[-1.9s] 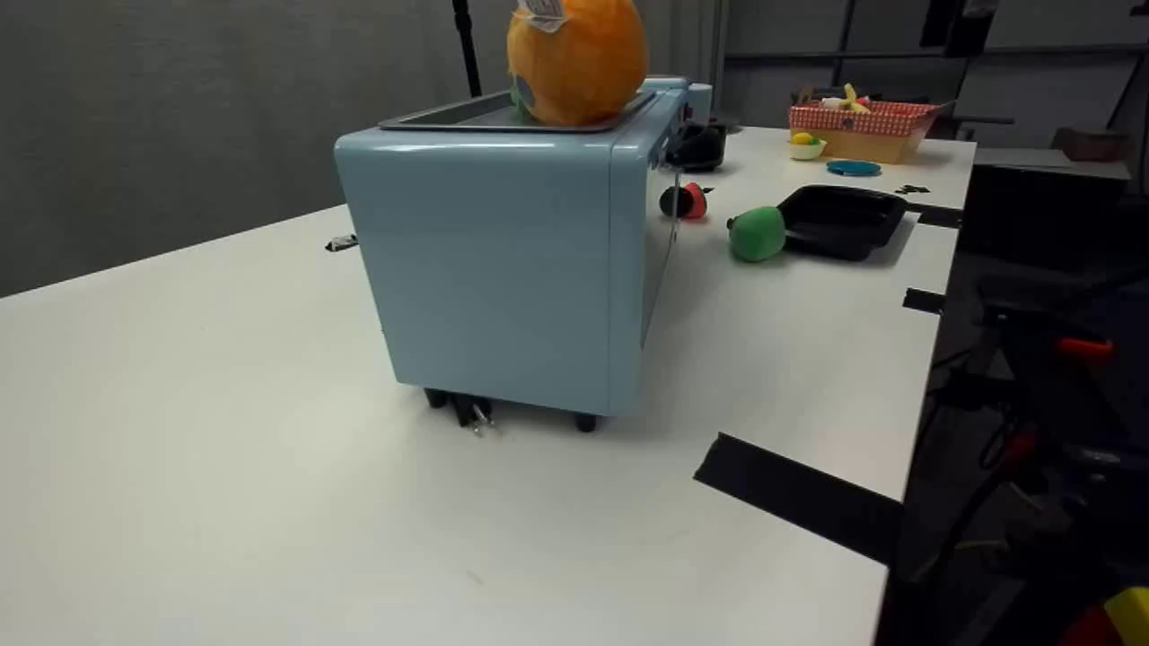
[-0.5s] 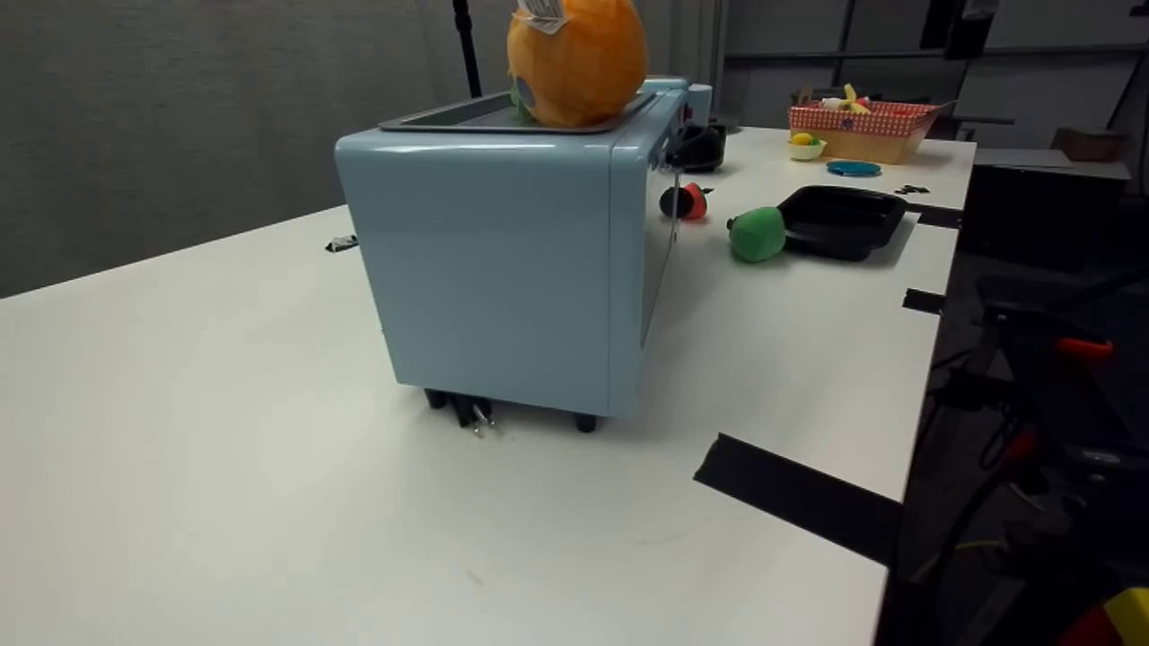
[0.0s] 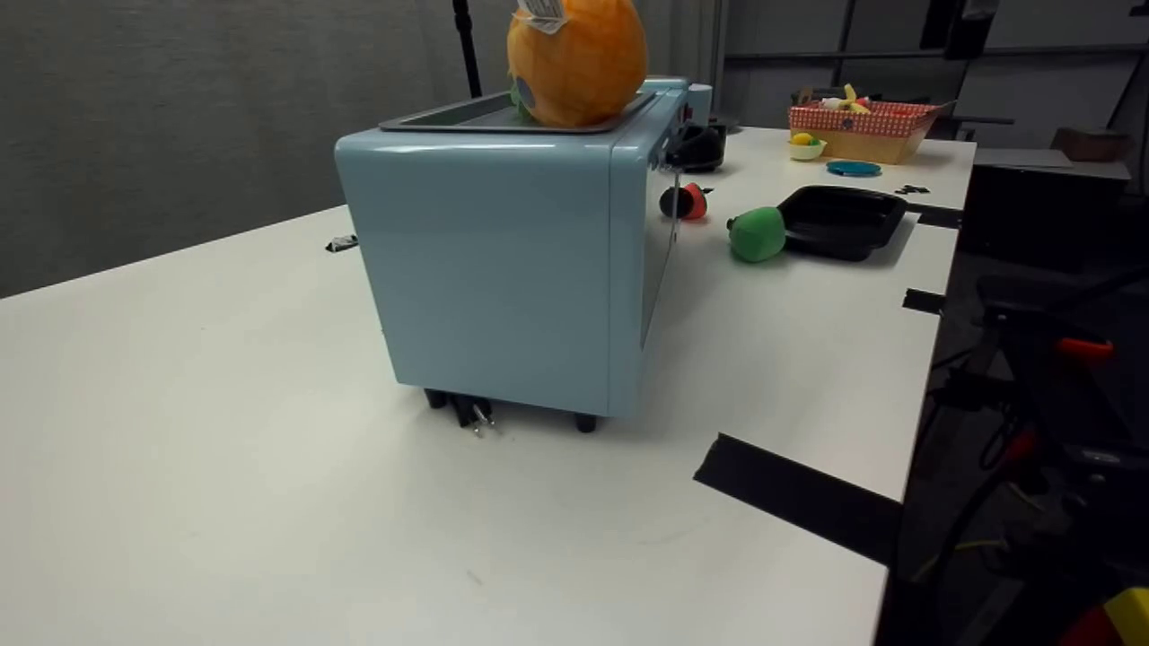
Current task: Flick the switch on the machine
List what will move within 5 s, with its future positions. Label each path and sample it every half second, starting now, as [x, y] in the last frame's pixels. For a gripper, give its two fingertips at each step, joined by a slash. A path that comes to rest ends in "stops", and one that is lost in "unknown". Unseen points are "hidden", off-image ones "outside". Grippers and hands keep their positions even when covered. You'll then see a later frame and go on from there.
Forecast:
gripper: [934, 46]/[960, 58] [933, 50]/[959, 62] [880, 80]/[895, 97] [809, 92]/[806, 107] [784, 93]/[777, 107] [783, 95]/[775, 109] [743, 113]/[730, 126] [711, 114]/[706, 118] [709, 128]/[709, 128] stops

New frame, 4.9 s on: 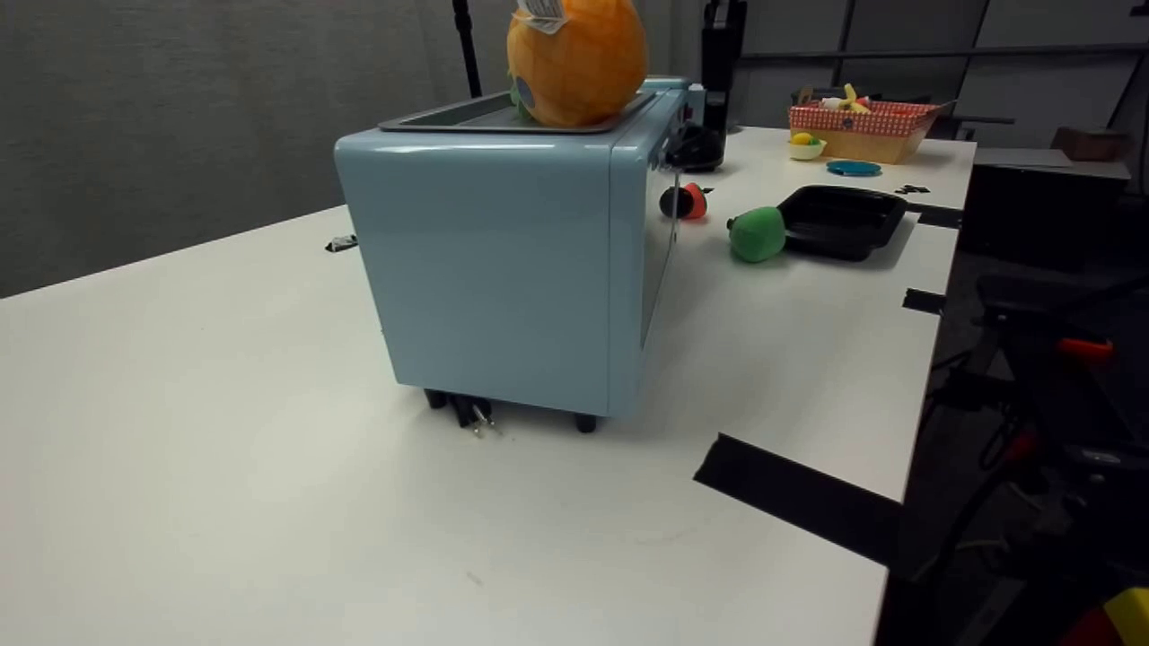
gripper: [713, 130]/[713, 130] [706, 121]/[706, 121] [701, 125]/[701, 125] [694, 132]/[693, 132] [692, 133]/[691, 134] [701, 126]/[701, 126] [733, 100]/[733, 100] [713, 40]/[713, 40] [698, 25]/[698, 25] [698, 15]/[687, 16] [706, 3]/[685, 2]

